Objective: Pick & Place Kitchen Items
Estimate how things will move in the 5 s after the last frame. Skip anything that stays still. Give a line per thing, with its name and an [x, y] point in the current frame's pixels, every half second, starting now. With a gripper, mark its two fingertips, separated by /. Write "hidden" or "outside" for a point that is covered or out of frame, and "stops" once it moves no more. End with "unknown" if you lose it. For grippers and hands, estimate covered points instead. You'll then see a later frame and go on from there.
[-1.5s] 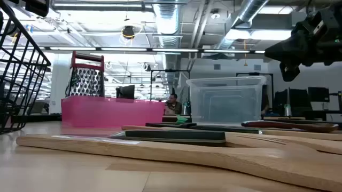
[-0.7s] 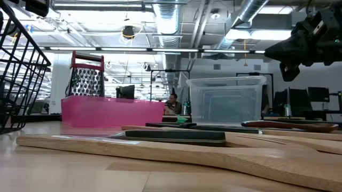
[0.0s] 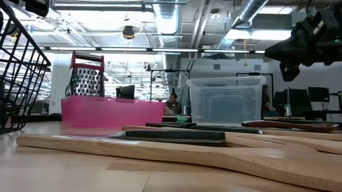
dark brown wooden spoon: [291, 126] [291, 126] [291, 126] [291, 126] [291, 126] [291, 126] [291, 126] [291, 126] [290, 126] [293, 126] [277, 107]
robot's right gripper: [265, 51]/[263, 54] [265, 51]/[263, 54] [263, 49]/[262, 52] outside [270, 27]/[268, 32] [296, 71]/[289, 74] [290, 110]/[280, 109] [280, 110]/[273, 108] [282, 128]/[275, 123] [282, 131]/[279, 129] [268, 119]/[267, 119]

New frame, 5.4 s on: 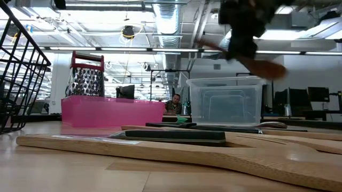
dark brown wooden spoon: [245, 60] [220, 10] [194, 24] [206, 44] [227, 76] [229, 96] [228, 107] [227, 118] stops
robot's left gripper: outside outside outside outside outside outside outside outside outside outside [170, 40]/[169, 13]
robot's right gripper: [224, 53]/[224, 56] outside [185, 12]/[186, 14] [201, 40]/[201, 41] [217, 73]/[218, 73] [216, 92]/[217, 92] [215, 92]/[216, 92] [218, 54]/[222, 57] outside/[245, 9] outside/[254, 2] outside/[254, 4]

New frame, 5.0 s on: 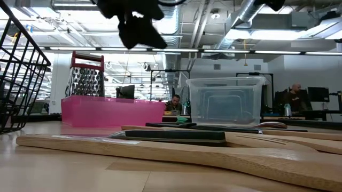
black-handled knife: [152, 137] [152, 137] [152, 137] [152, 137] [151, 135] [153, 73] [155, 11] hidden hidden hidden hidden
robot's left gripper: [170, 40]/[169, 13] [166, 84]/[166, 70] [186, 98]/[187, 90] [167, 137]/[163, 143] [164, 139]/[164, 140] [185, 72]/[186, 70] outside outside outside outside outside
robot's right gripper: outside/[254, 4] outside/[251, 9] outside/[251, 9] outside/[251, 8] outside/[251, 8] outside/[251, 7] outside/[247, 3] outside stops

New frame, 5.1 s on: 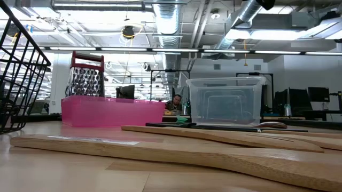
robot's right gripper: outside outside outside outside outside/[234, 9] [231, 2]/[232, 12] stops

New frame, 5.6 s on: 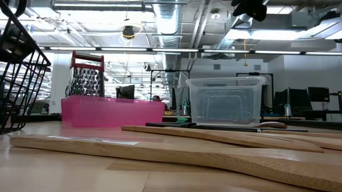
metal spoon: [265, 125] [265, 125] [265, 125] [265, 125] [265, 125] [265, 125] [265, 125] [265, 125] [265, 125] [265, 125] [272, 126]
robot's right gripper: [233, 3]/[233, 14] [233, 3]/[233, 14] [233, 4]/[233, 14] [233, 3]/[233, 14] [233, 3]/[233, 13] [233, 3]/[233, 13] [231, 3]/[231, 14] [230, 32]/[228, 39] [257, 90]/[240, 91] [260, 114]/[244, 111] [267, 131]/[253, 127]

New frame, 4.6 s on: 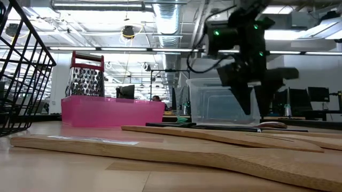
metal spoon: [265, 125] [274, 126] hidden hidden hidden hidden hidden hidden [222, 80] [225, 95] [225, 98]
robot's right gripper: [263, 117]/[246, 114] [267, 131]/[255, 128] [257, 125]/[255, 125] [224, 11]/[223, 13] outside outside outside [212, 45]/[213, 45] [217, 79]/[218, 79] [221, 97]/[222, 97] [222, 98]/[223, 98]

